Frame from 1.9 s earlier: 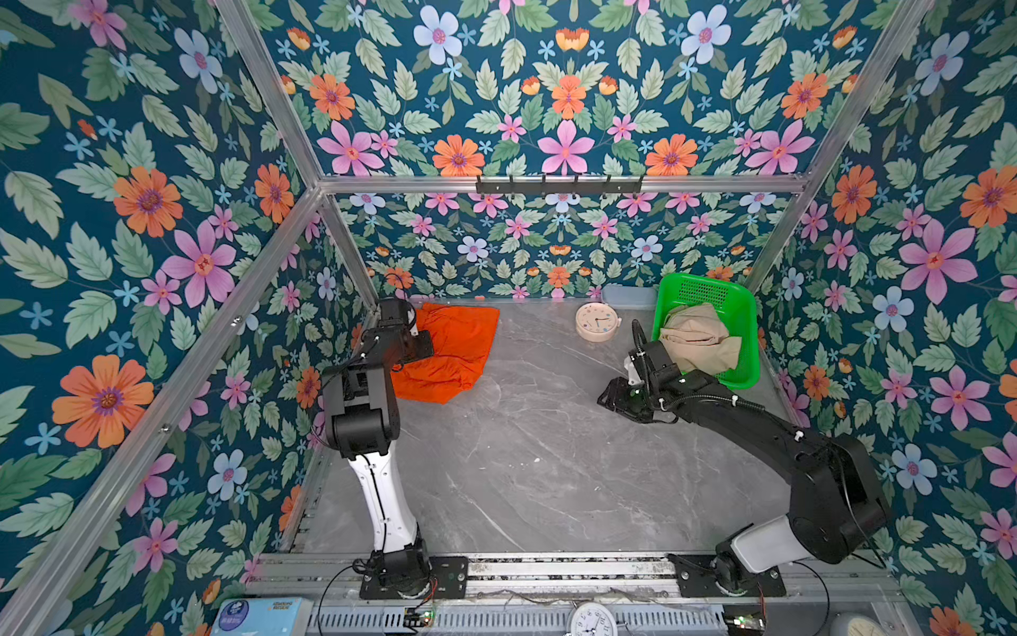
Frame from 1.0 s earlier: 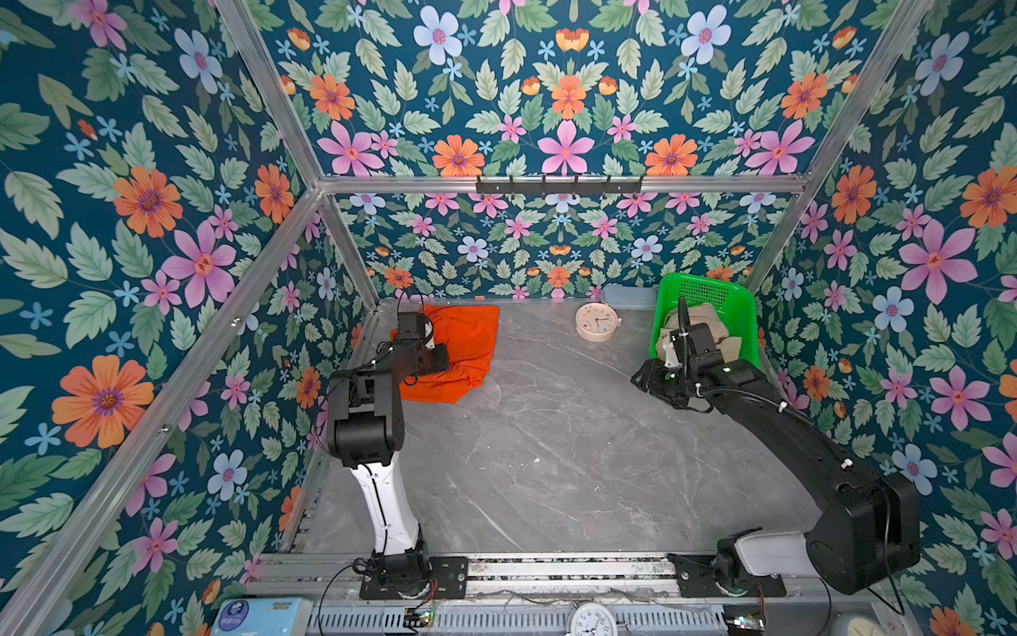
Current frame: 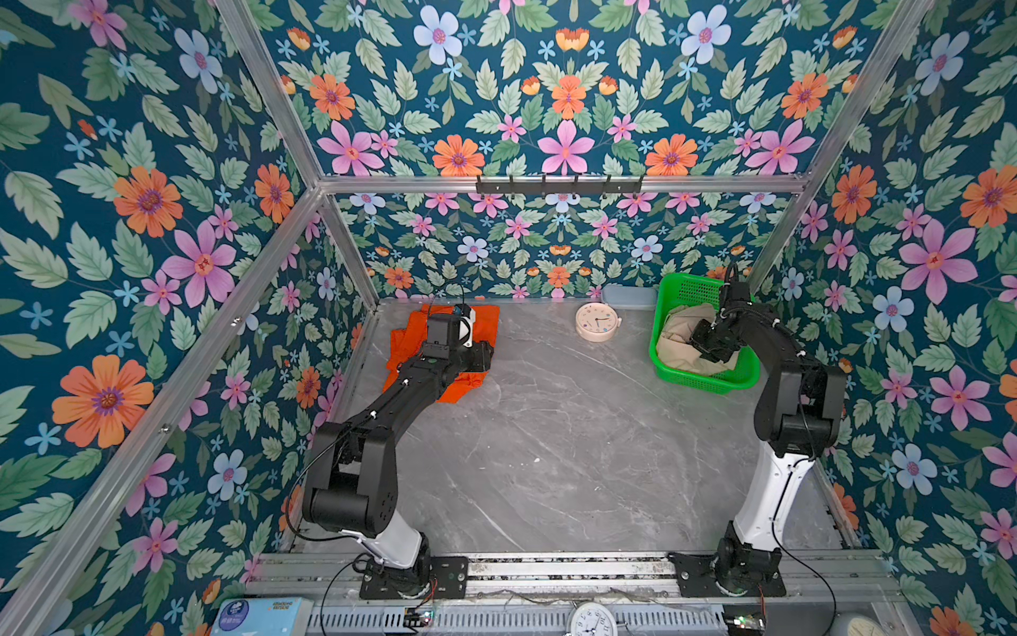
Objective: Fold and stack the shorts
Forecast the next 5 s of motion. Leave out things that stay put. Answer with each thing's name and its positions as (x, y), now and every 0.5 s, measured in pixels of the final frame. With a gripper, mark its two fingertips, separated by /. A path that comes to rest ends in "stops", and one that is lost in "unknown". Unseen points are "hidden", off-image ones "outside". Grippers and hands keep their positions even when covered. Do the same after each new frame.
beige shorts: (699, 342) (697, 317) (685, 302) (635, 349) (597, 386) (585, 394) (585, 397) (578, 403) (569, 410) (540, 394) (531, 401)
robot's left gripper: (474, 350)/(493, 350) (476, 326)/(496, 329) (486, 322)/(506, 333) (524, 350)/(536, 374) (547, 367)/(554, 401) (544, 378)/(551, 416) (547, 367)/(548, 370) (517, 341)/(517, 342) (494, 320)/(495, 320) (487, 279)/(487, 279) (514, 270)/(515, 270)
robot's right gripper: (691, 347)/(702, 354) (720, 273)/(721, 274) (689, 248)/(690, 248) (618, 317)/(618, 316) (571, 354)/(572, 353) (576, 348)/(577, 348) (578, 359)/(578, 358) (603, 395)/(625, 383) (622, 399)/(651, 392) (584, 390)/(616, 380) (505, 392)/(540, 373)

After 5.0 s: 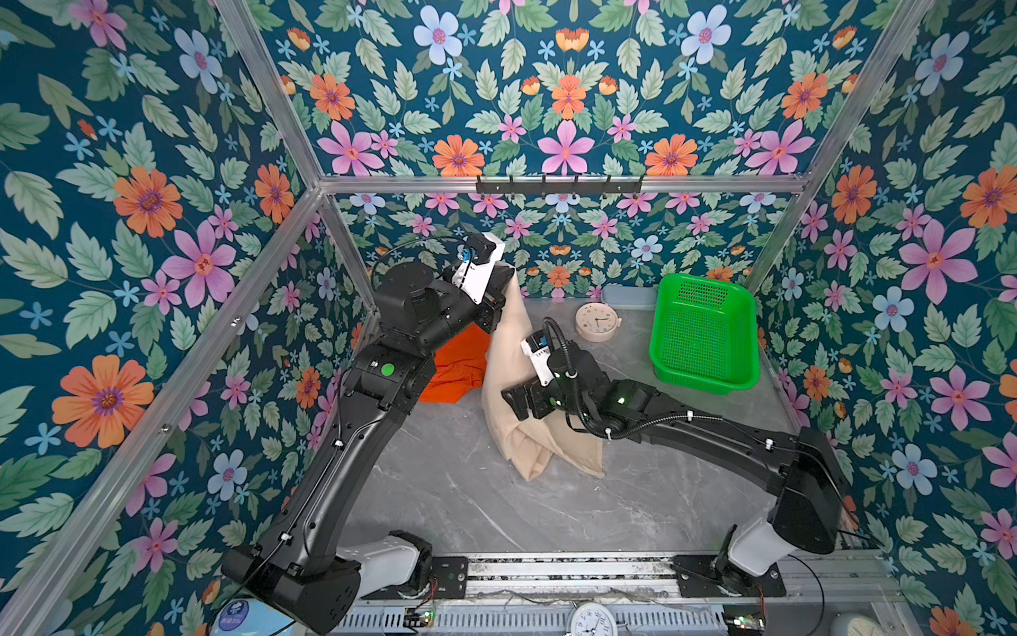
beige shorts: (531, 401) (532, 417) (532, 426) (532, 426) (535, 415) (539, 419) (544, 430) (543, 440) (540, 449) (538, 458) (537, 460)
robot's left gripper: (514, 270)/(515, 270) (496, 295)/(521, 313) (472, 341)/(503, 349) (444, 408)/(467, 388) (479, 377)/(479, 377) (530, 319)/(530, 319) (563, 389)/(563, 389) (555, 396)/(556, 426) (556, 391)/(571, 416) (581, 474)/(592, 506) (563, 474)/(575, 500)
robot's right gripper: (505, 392)/(540, 373) (535, 371)/(537, 368) (577, 386)/(586, 375) (575, 405)/(589, 397) (577, 401)/(591, 393) (597, 376)/(617, 365) (584, 393)/(602, 369) (574, 413)/(591, 388) (618, 400)/(645, 397) (654, 410)/(680, 421) (654, 411)/(679, 422)

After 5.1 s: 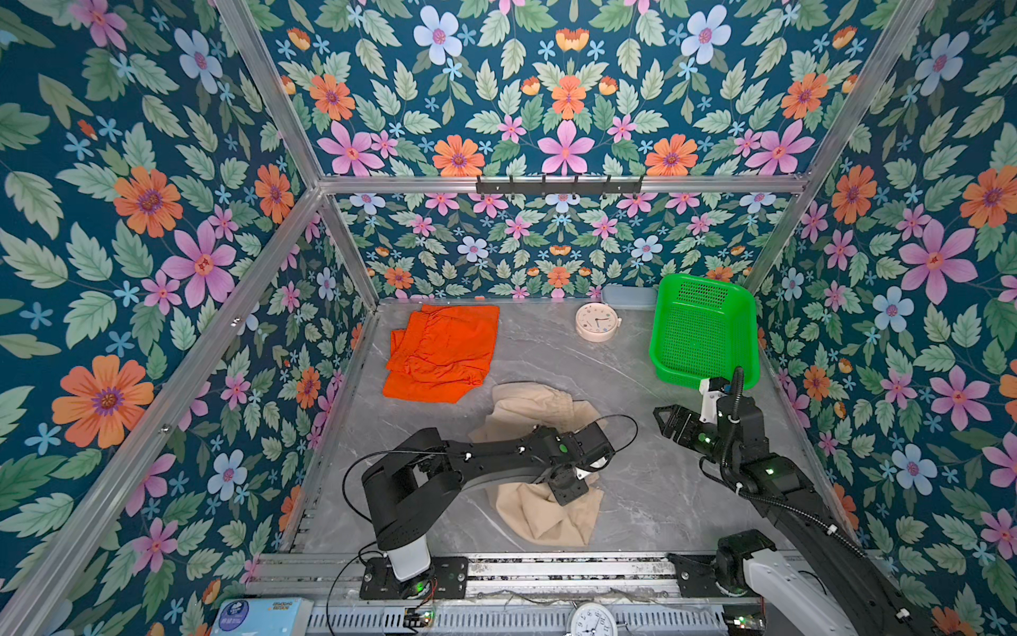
beige shorts: (537, 460) (542, 461) (556, 469) (568, 471) (574, 439) (592, 387) (588, 384) (571, 373) (537, 370) (533, 385) (549, 401)
robot's left gripper: (564, 478)/(571, 491) (573, 414)/(573, 414) (581, 408)/(581, 408) (581, 410)/(581, 410) (535, 332)/(551, 358) (525, 368)/(544, 393) (528, 389)/(543, 402) (493, 341)/(493, 341) (406, 279)/(406, 279) (437, 233)/(437, 233) (517, 284)/(523, 291)
robot's right gripper: (654, 411)/(679, 422) (642, 400)/(664, 400) (603, 414)/(620, 384) (588, 420)/(588, 396) (602, 351)/(603, 349) (609, 313)/(611, 312) (605, 318)/(606, 317) (624, 329)/(625, 328) (599, 372)/(600, 369) (616, 335)/(617, 334) (631, 367)/(633, 368)

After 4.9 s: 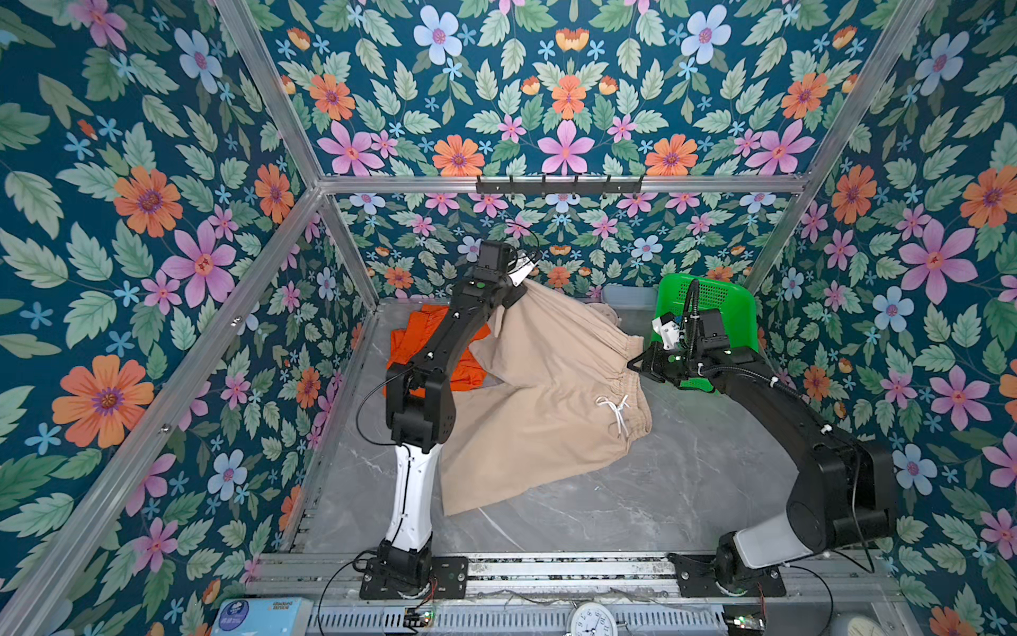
robot's left gripper: (513, 278)/(513, 279) (505, 281)/(523, 295) (490, 379)/(511, 381) (489, 402)/(509, 398) (490, 405)/(509, 399) (485, 411)/(505, 401) (458, 441)/(474, 422) (451, 495)/(462, 474) (444, 522)/(454, 503) (440, 525)/(445, 516) (433, 499)/(433, 499)
robot's right gripper: (629, 364)/(630, 365) (644, 348)/(667, 357) (658, 422)/(678, 438) (650, 439)/(663, 458) (648, 444)/(651, 449) (653, 457)/(653, 458) stops

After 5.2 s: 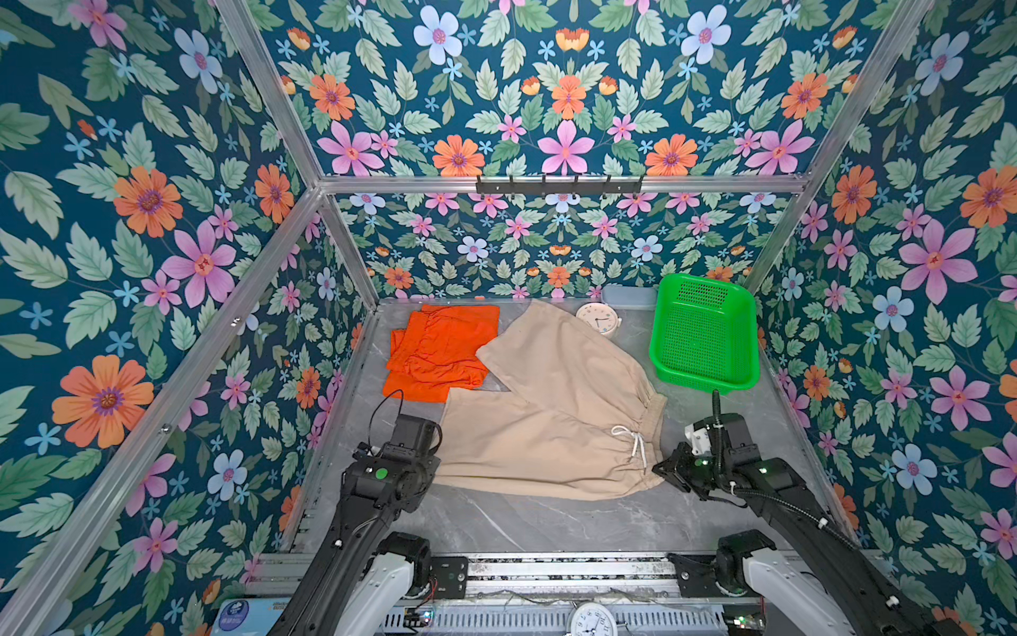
beige shorts: (550, 410) (564, 410) (567, 405) (569, 402) (571, 401) (576, 401) (579, 402) (580, 402) (585, 408) (582, 429) (582, 432)
robot's left gripper: (421, 478)/(421, 478) (407, 413)/(407, 413) (440, 334)/(440, 334) (488, 294)/(488, 294) (509, 289)/(509, 289) (538, 298)/(538, 298) (528, 292)/(549, 294) (525, 358)/(542, 359) (516, 397)/(533, 396) (506, 437)/(527, 433) (499, 375)/(517, 375)
robot's right gripper: (652, 470)/(653, 471) (661, 493)/(662, 495) (649, 488)/(649, 489) (649, 480)/(650, 481) (648, 469)/(649, 470) (658, 462)/(662, 471) (685, 427)/(698, 447) (622, 443)/(640, 456) (653, 450)/(669, 468) (674, 424)/(692, 441) (705, 421)/(719, 443)

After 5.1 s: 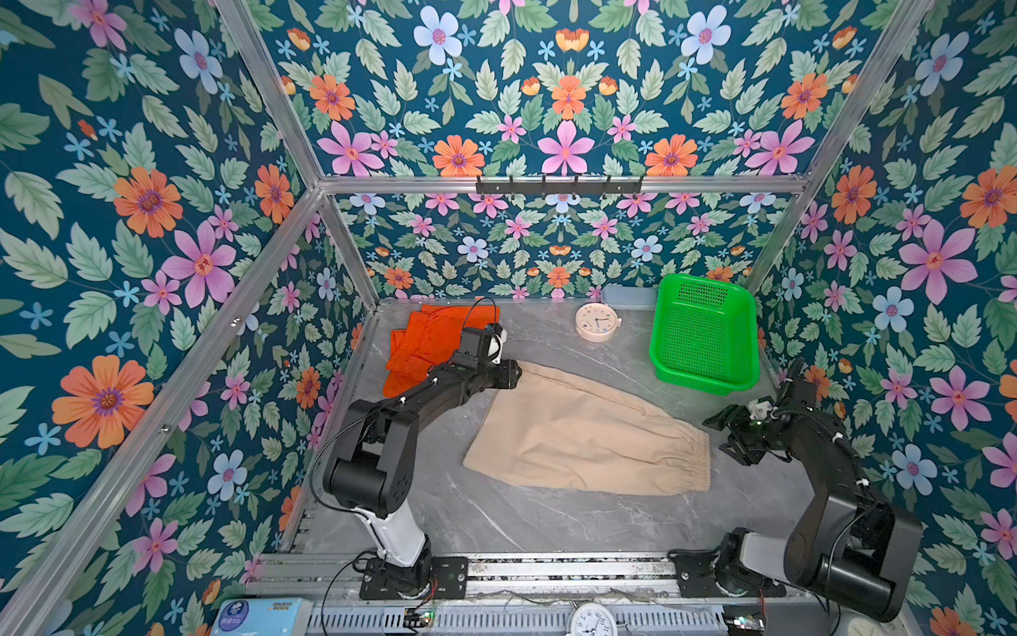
beige shorts: (582, 432) (581, 432) (580, 432) (580, 431) (580, 423) (582, 417) (583, 417) (583, 417) (583, 417) (573, 411) (575, 412)
robot's left gripper: (504, 371)/(521, 372) (528, 352)/(536, 365) (528, 365)/(527, 381) (529, 373)/(529, 373) (531, 346)/(531, 346) (526, 336)/(531, 348) (584, 338)/(591, 363) (674, 439)/(672, 468) (679, 462)/(677, 489) (673, 454)/(674, 462) (680, 443)/(682, 453)
robot's right gripper: (704, 423)/(719, 445) (695, 425)/(707, 445) (697, 432)/(699, 437) (698, 434)/(699, 435) (699, 433)/(700, 434) (698, 421)/(704, 433) (716, 407)/(727, 424) (709, 415)/(718, 433) (708, 420)/(717, 440) (697, 424)/(707, 451) (671, 423)/(677, 450)

